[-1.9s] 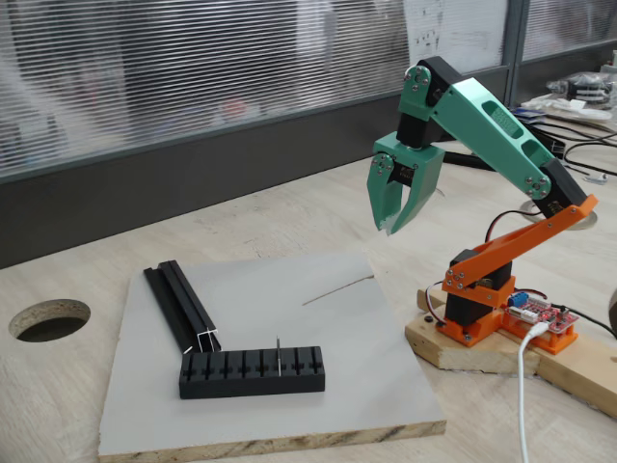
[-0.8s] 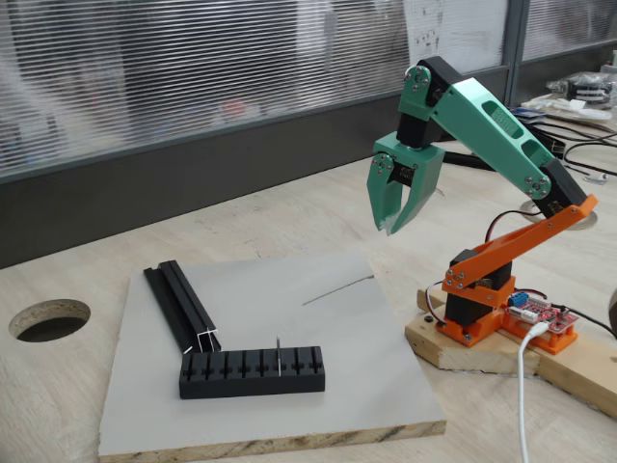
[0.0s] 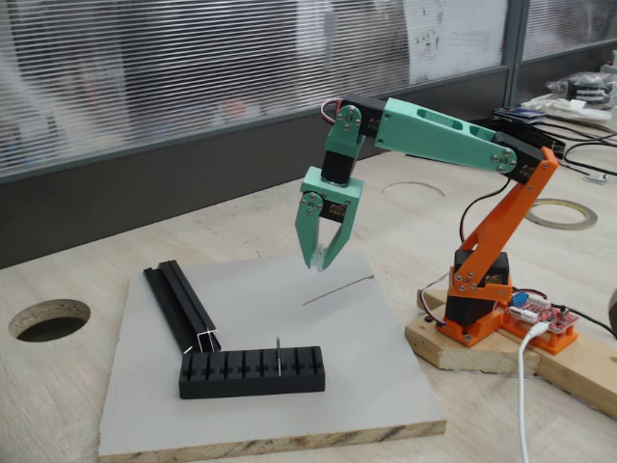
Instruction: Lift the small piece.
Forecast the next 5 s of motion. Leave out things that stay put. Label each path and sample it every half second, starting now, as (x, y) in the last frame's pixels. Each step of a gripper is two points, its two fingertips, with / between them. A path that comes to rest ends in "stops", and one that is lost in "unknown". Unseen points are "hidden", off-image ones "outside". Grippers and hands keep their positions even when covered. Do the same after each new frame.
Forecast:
gripper: (311, 277)/(313, 274) (297, 296)/(298, 293) (275, 300)/(276, 297) (268, 296)/(269, 293) (302, 305)/(302, 302) (276, 327)/(277, 323) (271, 330)/(272, 327) (273, 339)/(275, 336) (276, 352)/(284, 332) (305, 346)/(311, 324) (295, 362)/(302, 339)

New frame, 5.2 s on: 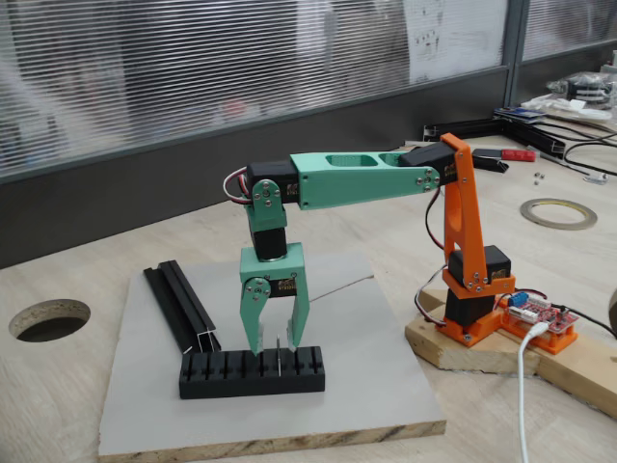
small flat metal piece: (279, 357) (279, 357) (279, 357) (279, 357) (279, 357) (280, 358) (280, 358) (280, 357) (281, 357) (279, 352) (277, 339)
gripper: (296, 363)/(302, 339) (296, 363)/(302, 339) (296, 363)/(302, 339) (285, 365)/(292, 342) (302, 373)/(308, 349) (302, 373)/(308, 350) (290, 376)/(293, 365) (276, 374)/(279, 366) (274, 373)/(275, 371) (275, 373)/(275, 371) (273, 367)/(274, 365)

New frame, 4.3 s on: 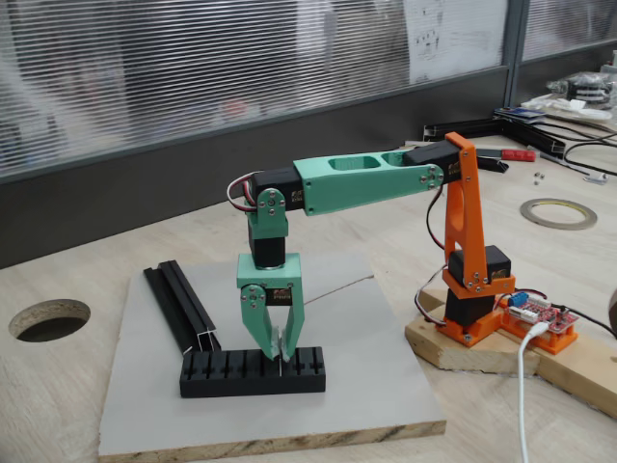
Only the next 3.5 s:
small flat metal piece: (281, 357) (278, 344) (274, 328) (271, 293) (268, 272) stops
gripper: (274, 373)/(275, 371) (275, 373)/(275, 371) (264, 339)/(265, 337) (258, 292)/(259, 291) (255, 273)/(257, 272) stops

